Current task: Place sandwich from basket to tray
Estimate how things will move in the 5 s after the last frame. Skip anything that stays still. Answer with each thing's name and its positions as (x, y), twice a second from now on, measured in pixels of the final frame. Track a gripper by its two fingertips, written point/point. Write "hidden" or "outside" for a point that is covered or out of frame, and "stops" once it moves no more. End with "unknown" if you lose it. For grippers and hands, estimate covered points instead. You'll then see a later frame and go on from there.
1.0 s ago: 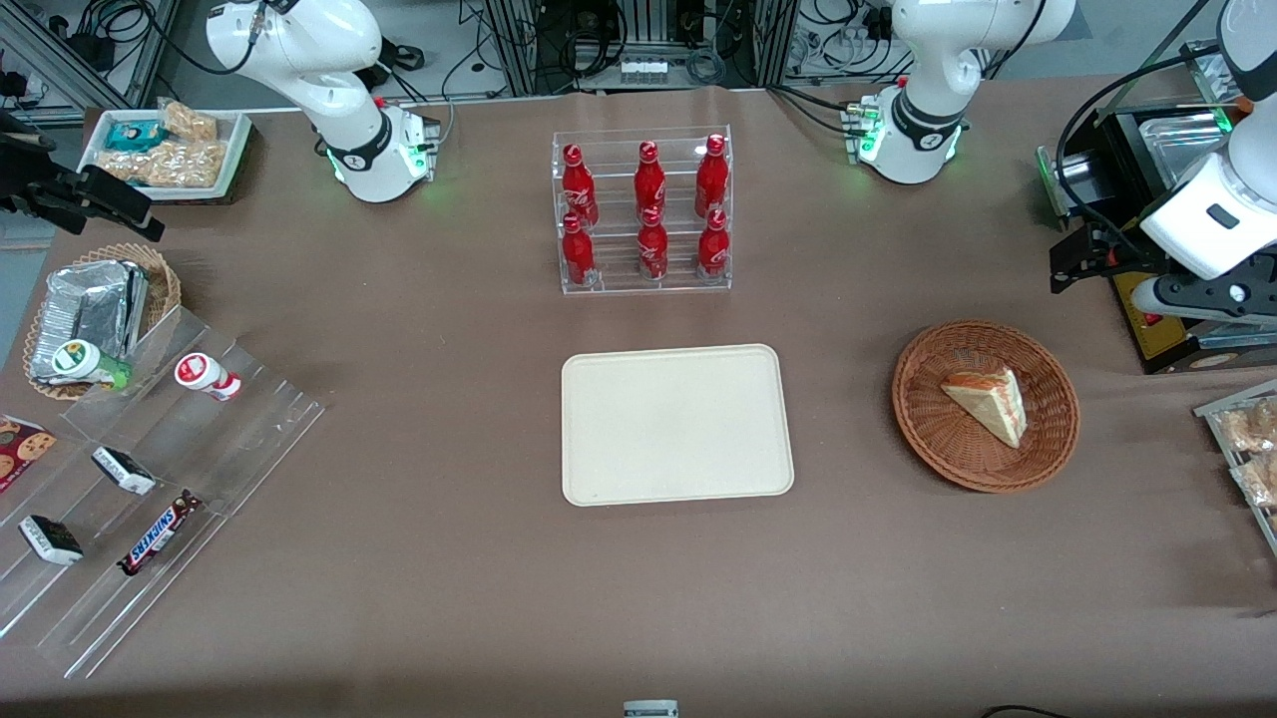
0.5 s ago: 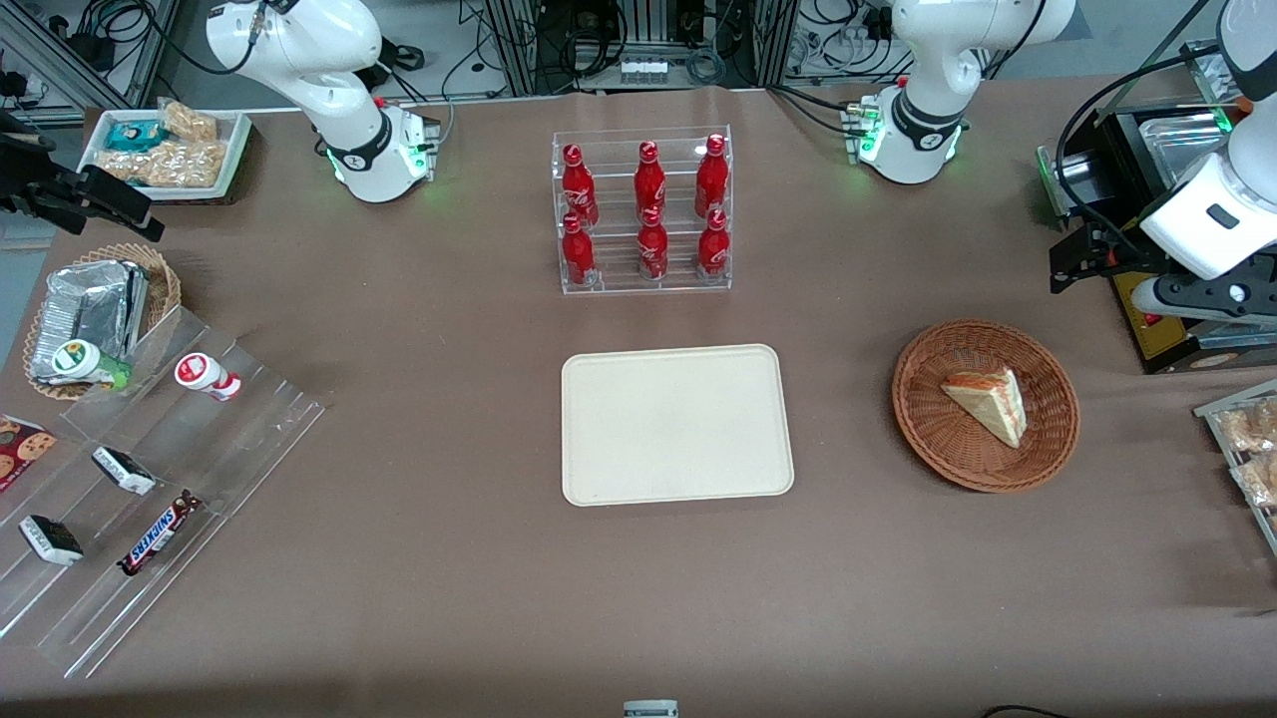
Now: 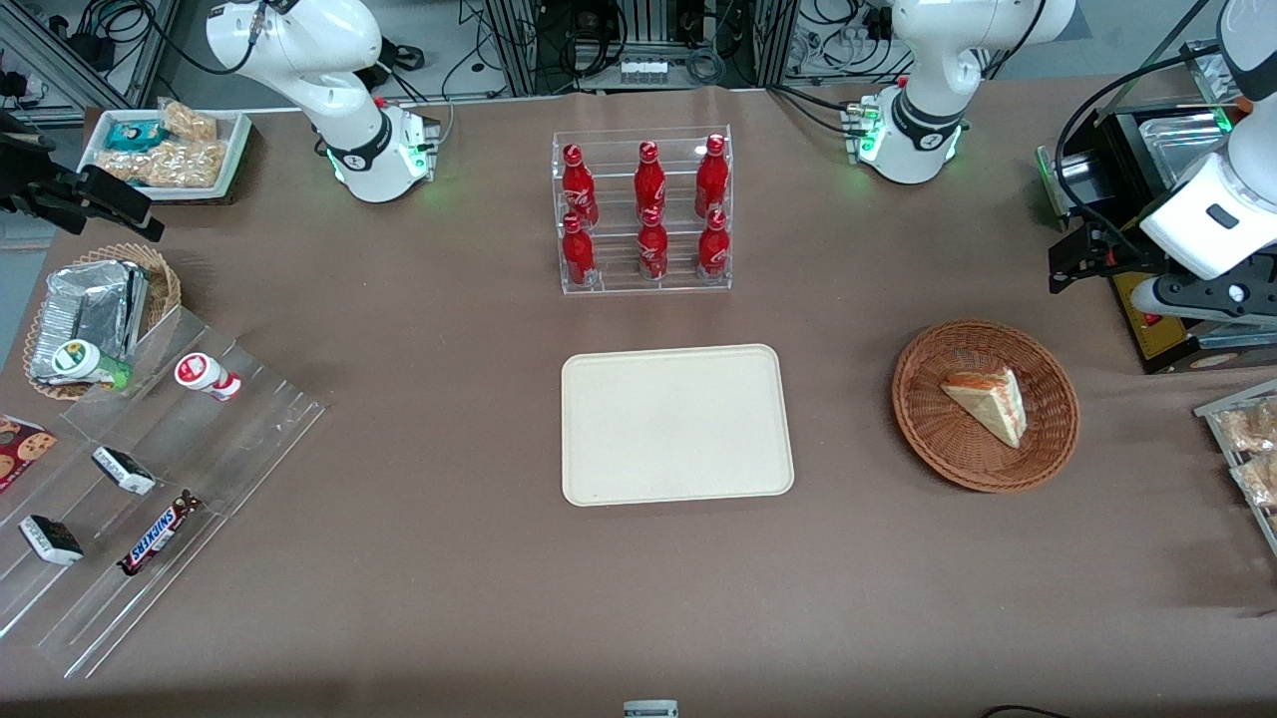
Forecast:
triangular sandwich: (990, 405) (990, 405) (990, 405) (990, 405) (990, 405) (990, 405) (968, 417) (861, 436) (757, 442) (713, 434) (678, 427)
gripper: (1055, 287)/(1139, 295) (1037, 303)/(1113, 310) (1012, 349)/(1077, 351) (1002, 386)/(1055, 366) (999, 416)/(1027, 372) (987, 422)/(998, 383) (990, 406)/(996, 394) (867, 427)/(873, 420) (711, 419)/(719, 415) (678, 409)/(685, 406) (661, 419)/(690, 409)

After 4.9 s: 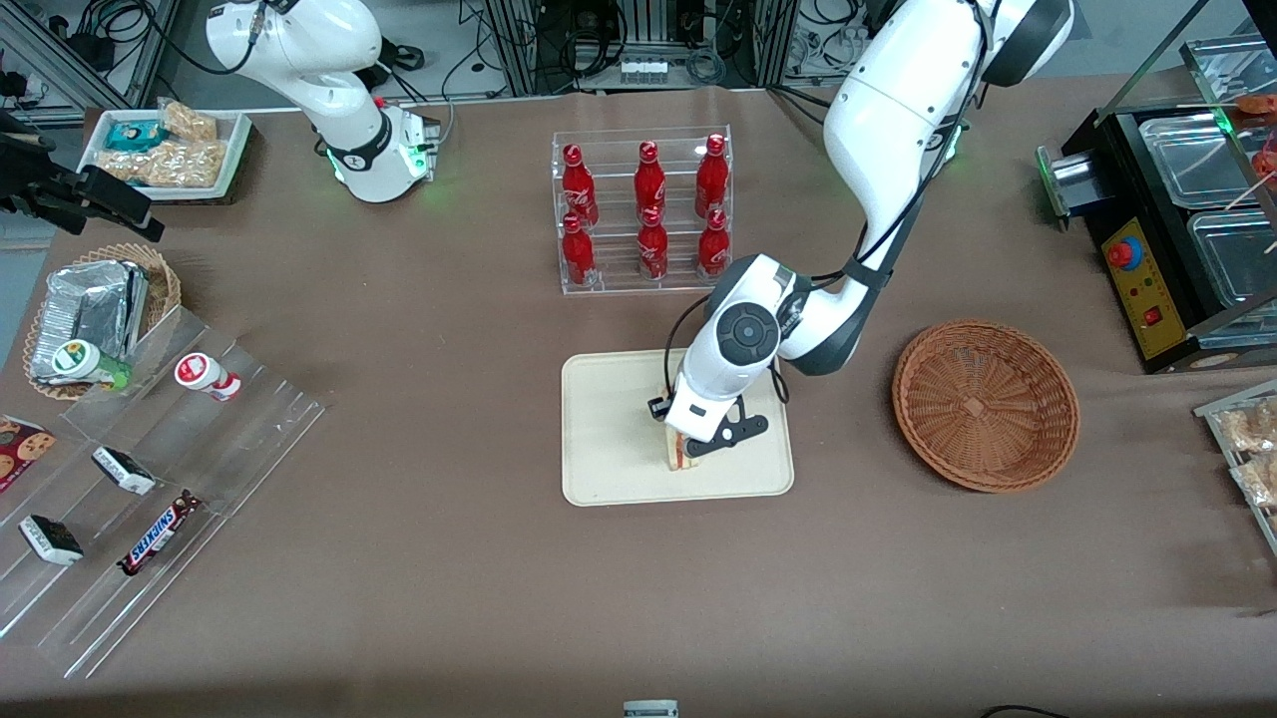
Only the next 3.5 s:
gripper: (668, 416)/(690, 408) (668, 405)/(726, 391) (799, 432)/(858, 409) (950, 393)/(1018, 375) (1023, 340)/(1099, 334) (1091, 290)/(1174, 291) stops

